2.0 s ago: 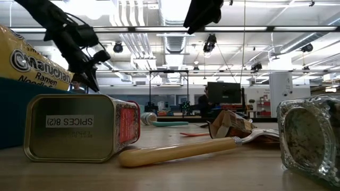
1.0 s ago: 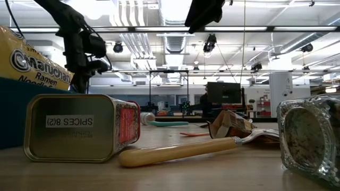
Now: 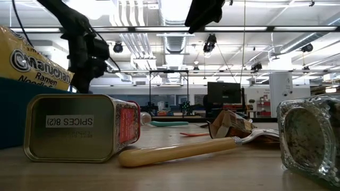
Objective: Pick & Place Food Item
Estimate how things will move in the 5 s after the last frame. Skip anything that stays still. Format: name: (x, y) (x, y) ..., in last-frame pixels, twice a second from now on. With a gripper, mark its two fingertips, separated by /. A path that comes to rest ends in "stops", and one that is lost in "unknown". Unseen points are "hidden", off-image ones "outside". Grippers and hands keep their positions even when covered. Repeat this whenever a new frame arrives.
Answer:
robot's left gripper: (83, 98)/(83, 98) (80, 104)/(80, 104) (74, 110)/(74, 110) (69, 110)/(70, 110) (69, 110)/(71, 110) (69, 110)/(71, 110) (67, 110)/(72, 110) (65, 109)/(73, 110) (71, 100)/(79, 100) (109, 79)/(116, 75) (134, 74)/(140, 67)
robot's right gripper: (187, 26)/(190, 33) (188, 26)/(191, 33) (188, 25)/(191, 33) (188, 25)/(192, 32) (189, 21)/(193, 29) (190, 18)/(193, 27) (190, 18)/(193, 26) (190, 16)/(193, 25) (190, 17)/(195, 27) (198, 50)/(204, 55) (202, 51)/(208, 56)

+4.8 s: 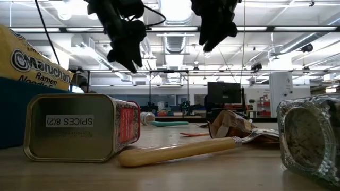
teal-handled spoon: (182, 124) (182, 124) (182, 124) (182, 124) (184, 117) (184, 81) (180, 59) (172, 48) (168, 43) stops
robot's left gripper: (135, 73)/(141, 67) (119, 72)/(125, 63) (112, 62)/(117, 52) (105, 64)/(112, 53) (107, 63)/(113, 52) (124, 61)/(136, 47) (140, 53)/(150, 38) (142, 51)/(152, 35) (149, 41)/(152, 33) (151, 37)/(152, 33) (151, 37)/(153, 33)
robot's right gripper: (200, 45)/(207, 51) (194, 70)/(201, 75) (182, 105)/(188, 107) (188, 127)/(192, 126) (192, 126)/(192, 126) (191, 87)/(191, 87) (186, 62)/(186, 62) (175, 51)/(175, 52) (171, 47)/(171, 47) stops

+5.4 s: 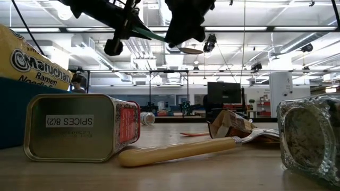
teal-handled spoon: (168, 42) (124, 48) (96, 59) (95, 77) (93, 93) (93, 94) (93, 95) hidden hidden hidden hidden
robot's left gripper: (151, 37)/(153, 34) (128, 52)/(130, 49) (98, 67)/(100, 65) (91, 78)/(93, 77) (92, 92)/(95, 91) (89, 94)/(91, 94) (88, 95)/(90, 94) (81, 101)/(81, 101) (88, 99)/(88, 99) (92, 96)/(94, 96) (130, 73)/(135, 71)
robot's right gripper: (167, 41)/(170, 46) (166, 30)/(174, 40) (173, 30)/(179, 40) (173, 29)/(179, 40) (174, 28)/(180, 39) (176, 27)/(181, 38) (176, 27)/(181, 38) (178, 26)/(183, 38) (178, 27)/(183, 38) (183, 30)/(190, 42) (191, 28)/(198, 40)

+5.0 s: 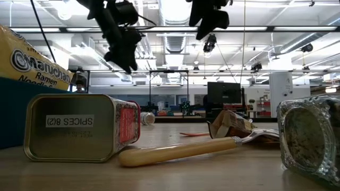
small clear spice jar: (148, 118) (148, 118) (148, 118) (146, 118) (144, 118) (143, 118) (151, 118) (168, 118) (158, 119) (150, 119) (150, 119)
robot's left gripper: (130, 73)/(135, 71) (136, 93)/(136, 92) (152, 102)/(144, 105) (151, 111)/(142, 114) (151, 115)/(142, 118) (151, 118)/(143, 121) (148, 119)/(146, 120) (152, 115)/(152, 115) (159, 98)/(157, 100) (155, 109)/(142, 112) (155, 117)/(140, 120)
robot's right gripper: (191, 28)/(198, 40) (197, 7)/(204, 21) outside/(206, 16) outside/(208, 15) outside/(209, 15) outside/(210, 16) outside/(210, 16) outside/(210, 16) outside/(210, 16) outside/(211, 14) outside/(211, 13)

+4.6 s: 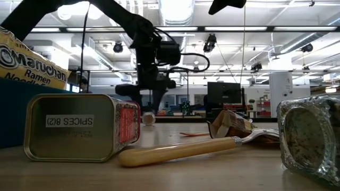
small clear spice jar: (149, 119) (150, 119) (151, 119) (155, 115) (171, 112) hidden hidden hidden hidden hidden hidden
robot's left gripper: (156, 111)/(142, 114) (156, 117)/(141, 121) (155, 119)/(146, 122) (155, 116)/(146, 119) (163, 99)/(157, 102) (167, 73)/(167, 73) (170, 70)/(170, 69) (172, 66)/(173, 66) (172, 66)/(172, 66) (170, 66)/(170, 65) (171, 57)/(171, 56)
robot's right gripper: outside/(211, 14) outside/(211, 13) outside/(211, 13) outside/(211, 13) outside/(210, 14) outside outside (247, 2)/(251, 14) (284, 14)/(286, 30) (309, 12)/(308, 31) outside

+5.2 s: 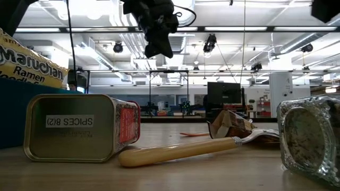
white snack bag: hidden hidden hidden hidden hidden hidden hidden (322, 63) (278, 57) (232, 46) (220, 41)
robot's left gripper: (171, 57)/(171, 56) (171, 57)/(171, 56) (168, 55)/(168, 54) (168, 53)/(168, 53) (168, 51)/(168, 50) (166, 46)/(166, 46) (163, 39)/(163, 38) (162, 40)/(164, 36) (168, 38)/(172, 23) (180, 29)/(188, 15) (184, 42)/(194, 28)
robot's right gripper: outside outside outside outside outside outside outside outside (267, 23)/(267, 23) (230, 19)/(230, 19) (216, 13)/(216, 13)

